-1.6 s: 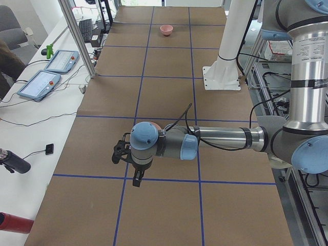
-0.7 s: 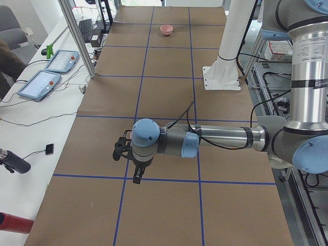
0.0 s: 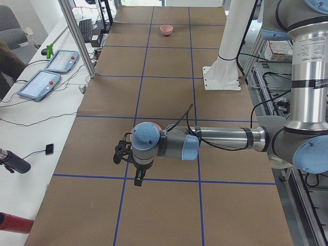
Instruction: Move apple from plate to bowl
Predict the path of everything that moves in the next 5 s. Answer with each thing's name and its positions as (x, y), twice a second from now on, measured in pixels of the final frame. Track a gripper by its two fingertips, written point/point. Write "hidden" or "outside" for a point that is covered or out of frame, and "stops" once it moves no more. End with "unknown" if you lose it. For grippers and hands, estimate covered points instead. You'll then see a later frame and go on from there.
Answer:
small pink bowl: (167, 30) (167, 30) (167, 30) (167, 30) (167, 30) (167, 30) (167, 31) (164, 36) (157, 47) (159, 59) (161, 66)
robot's right gripper: (160, 3)/outside (160, 6)/(159, 2) (162, 15)/(162, 11) (168, 24)/(167, 20) (169, 29)/(168, 25) (167, 30)/(167, 28) (167, 31)/(167, 30) (164, 32)/(164, 32) (158, 46)/(158, 46) (159, 58)/(159, 57) (163, 65)/(163, 65)

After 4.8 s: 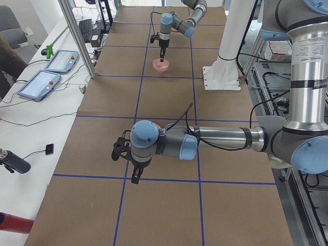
small pink bowl: (161, 65) (162, 68) (162, 72) stops
robot's left gripper: (136, 179)/(143, 160) (136, 179)/(143, 160) (136, 179)/(143, 160) (136, 179)/(143, 160) (132, 171)/(139, 152) (129, 143)/(136, 127) (136, 131)/(140, 117) (140, 129)/(142, 116) (136, 136)/(139, 124) (138, 137)/(141, 125) (140, 136)/(143, 124)
robot's right gripper: (162, 63)/(162, 63) (163, 68)/(163, 68) (164, 70)/(164, 70) (164, 71)/(164, 70) (155, 59)/(157, 55) (146, 38)/(146, 33) (149, 20)/(148, 15) (159, 9)/(157, 4) (161, 8)/(160, 3) stops

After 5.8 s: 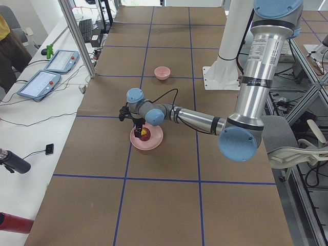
red and yellow apple: (144, 134) (144, 134) (144, 134) (144, 134) (144, 132) (151, 111) (158, 88) (164, 67) (161, 67) (161, 68) (163, 69)
robot's left gripper: (140, 137)/(143, 125) (140, 139)/(144, 127) (140, 140)/(144, 128) (141, 141)/(145, 129) (142, 139)/(146, 129) (145, 119)/(148, 109) (157, 88)/(158, 80) (164, 70)/(164, 64) (159, 69)/(159, 62) (161, 71)/(162, 65) (163, 73)/(164, 67)

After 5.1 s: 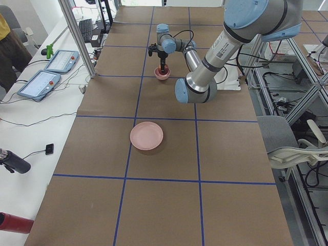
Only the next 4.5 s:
robot's left gripper: (163, 73)/(163, 67) (162, 75)/(163, 68) (162, 75)/(163, 68) (160, 73)/(161, 65) (150, 85)/(152, 76) (132, 111)/(139, 101) (128, 151)/(136, 137) (132, 180)/(140, 162) (133, 183)/(140, 165) (133, 182)/(140, 164)

